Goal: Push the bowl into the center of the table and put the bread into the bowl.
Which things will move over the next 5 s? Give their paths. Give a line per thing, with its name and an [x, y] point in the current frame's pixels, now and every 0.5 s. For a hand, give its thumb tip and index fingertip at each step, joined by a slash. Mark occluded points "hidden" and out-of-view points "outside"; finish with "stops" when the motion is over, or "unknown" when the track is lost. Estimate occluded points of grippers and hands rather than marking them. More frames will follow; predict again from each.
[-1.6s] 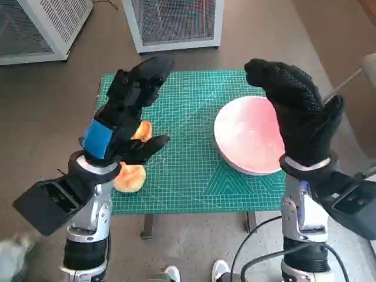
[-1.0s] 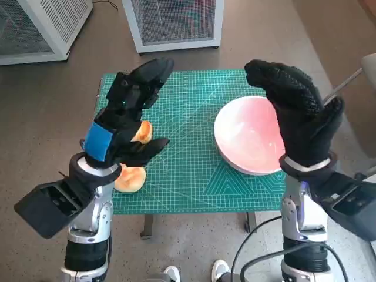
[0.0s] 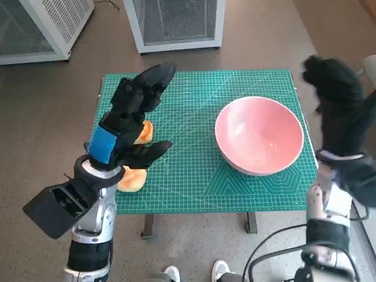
pink bowl: [258, 136] [258, 136] [258, 136] [254, 136] [239, 138] [222, 141] [213, 144] [211, 145] stops
left robot hand: [172, 143]/[175, 66] [171, 144]/[174, 67] [170, 144]/[173, 68] [168, 144]/[172, 68] [165, 145]/[168, 70] [160, 147]/[161, 73] [155, 148]/[155, 75] [149, 147]/[147, 74] [143, 144]/[138, 73] [136, 138]/[124, 70] [132, 142]/[130, 78]
right robot hand: [375, 94]/[307, 62] [368, 102]/[310, 80] [361, 110]/[313, 98] [345, 116]/[307, 110] [318, 112]/[288, 107] [301, 103]/[272, 98] [295, 96]/[265, 91] [302, 87]/[270, 79] [316, 80]/[276, 66] [358, 83]/[284, 48] [367, 105]/[278, 65]

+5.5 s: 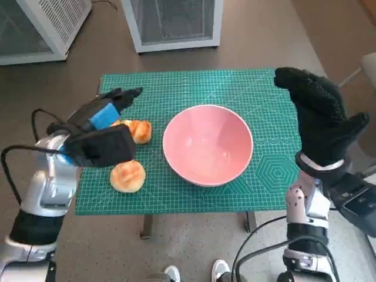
long ridged bread: [130, 132] [130, 132] hidden hidden [127, 128] [133, 118] [158, 110] [185, 111] [211, 143] [212, 155] [216, 148]
left robot hand: [127, 141]/[142, 89] [128, 144]/[145, 99] [130, 150]/[143, 112] [130, 150]/[141, 117] [128, 143]/[138, 116] [134, 134]/[146, 106] [155, 126]/[174, 97] [177, 125]/[203, 97] [198, 151]/[230, 129] [195, 158]/[229, 127] [184, 160]/[215, 113]
right robot hand: [368, 116]/[276, 72] [364, 117]/[275, 73] [360, 116]/[272, 74] [362, 118]/[274, 75] [362, 119]/[275, 76] [361, 120]/[275, 78] [360, 121]/[274, 78] [359, 123]/[273, 80] [358, 127]/[273, 85] [358, 127]/[274, 85] [354, 126]/[271, 85]

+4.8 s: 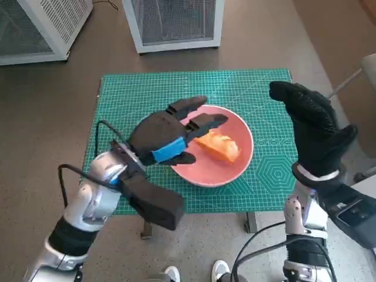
long ridged bread: [216, 146] [216, 151] [209, 158] stops
round bread bun: hidden [128, 176] [128, 176] [128, 176] [128, 176] [128, 176] [127, 175] [124, 172] [127, 156] [159, 135] [196, 126]
left robot hand: [194, 159]/[227, 118] [168, 160]/[196, 105] [136, 173]/[154, 109] [126, 192]/[145, 127] [129, 197]/[148, 137] [128, 197]/[150, 153] [128, 193]/[148, 158] [126, 188]/[144, 162] [131, 171]/[147, 147] [160, 151]/[180, 126] [193, 142]/[218, 120]

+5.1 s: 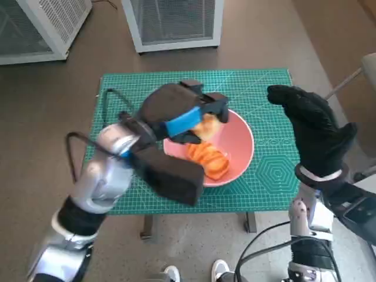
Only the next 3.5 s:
round bread bun: [204, 125] [213, 128] [212, 133] [218, 135] [219, 137] [221, 140] stops
left robot hand: [200, 141]/[225, 120] [210, 143]/[235, 123] [206, 148]/[233, 120] [204, 151]/[228, 109] [193, 143]/[204, 81] [183, 136]/[180, 54] [169, 131]/[163, 46] [153, 127]/[147, 42]
right robot hand: [354, 125]/[269, 89] [356, 128]/[272, 92] [356, 128]/[273, 92] [353, 125]/[270, 90] [354, 115]/[266, 79] [355, 105]/[263, 68] [350, 95]/[256, 60] [344, 86]/[248, 51]

